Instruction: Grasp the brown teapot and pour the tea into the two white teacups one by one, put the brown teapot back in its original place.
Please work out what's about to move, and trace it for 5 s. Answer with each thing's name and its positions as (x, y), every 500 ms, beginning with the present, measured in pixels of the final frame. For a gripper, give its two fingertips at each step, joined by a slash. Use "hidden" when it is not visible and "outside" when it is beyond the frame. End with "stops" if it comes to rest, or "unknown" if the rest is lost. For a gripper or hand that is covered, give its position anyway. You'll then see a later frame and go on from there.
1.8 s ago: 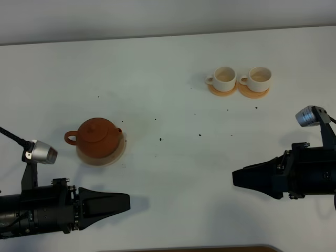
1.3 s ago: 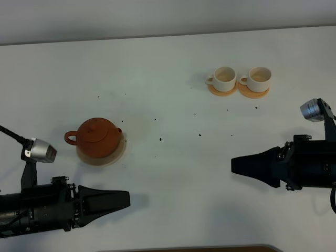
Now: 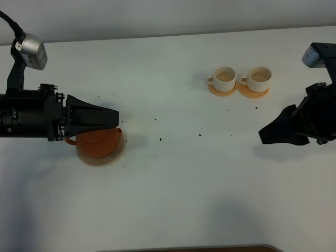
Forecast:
left gripper: (118, 112)/(118, 124) (117, 110)/(117, 122) (117, 108)/(116, 120) (117, 108)/(116, 120) (116, 108)/(116, 120) (112, 105)/(112, 117) (106, 104)/(106, 114) (105, 112)/(105, 121) (103, 120)/(103, 129) (83, 136)/(87, 145) (58, 141)/(61, 151)

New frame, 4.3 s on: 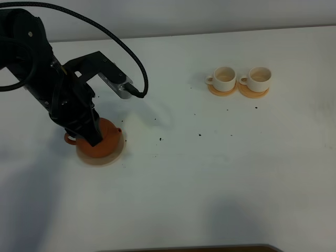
brown teapot: (96, 138) (96, 138) (96, 138) (96, 138) (96, 138) (96, 138) (96, 138) (99, 134) (103, 130) (105, 129) (107, 128)
round beige saucer: (101, 146) (101, 146) (101, 146) (101, 146) (101, 146) (101, 146) (101, 146) (103, 142) (106, 137) (107, 138) (108, 139)
left gripper: (91, 134)/(96, 143) (67, 140)/(70, 149) (59, 144)/(62, 154) (66, 142)/(71, 153) (72, 138)/(79, 149) (74, 139)/(80, 150) (75, 139)/(81, 151) (76, 138)/(82, 149) (77, 136)/(82, 147) (78, 135)/(84, 145) (79, 134)/(85, 145)

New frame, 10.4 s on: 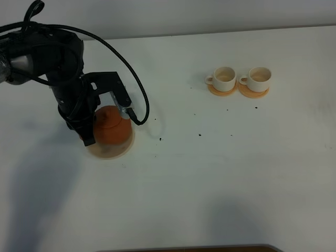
brown teapot: (110, 125) (112, 116) (131, 95) (158, 68) (174, 55) (192, 48) (205, 42) (215, 39) (224, 41) (228, 44) (231, 44)
left gripper: (86, 135)/(90, 142) (88, 128)/(91, 134) (107, 107)/(111, 113) (136, 79)/(140, 85) (153, 65)/(157, 71) (170, 56)/(173, 62) (183, 47)/(185, 53) (193, 41)/(195, 47) (202, 40)/(203, 46) (206, 40)/(207, 46) (210, 39)/(210, 45)

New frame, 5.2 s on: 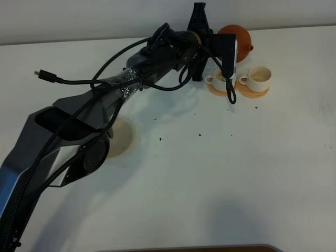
brown teapot: (233, 44) (239, 45) (240, 44) (242, 44) stops
left gripper: (212, 39)/(212, 45) (219, 38)/(218, 44) (221, 36)/(220, 41) (224, 35)/(222, 41) (225, 34)/(224, 40) (226, 33)/(224, 38) (227, 32)/(225, 37) (229, 31)/(226, 36) stops

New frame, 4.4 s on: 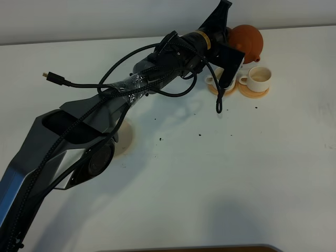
brown teapot: (244, 44) (244, 44) (244, 44) (244, 44) (245, 44) (248, 45) (248, 45) (249, 44) (250, 44) (252, 46) (253, 47)
left gripper: (230, 30)/(227, 36) (230, 30)/(227, 35) (231, 30)/(227, 34) (231, 29)/(228, 34) (234, 29)/(230, 34) (237, 30)/(233, 34) (238, 29)/(234, 33) (239, 28)/(235, 32) (241, 27)/(237, 31) (244, 28)/(239, 32) (245, 29)/(241, 33)

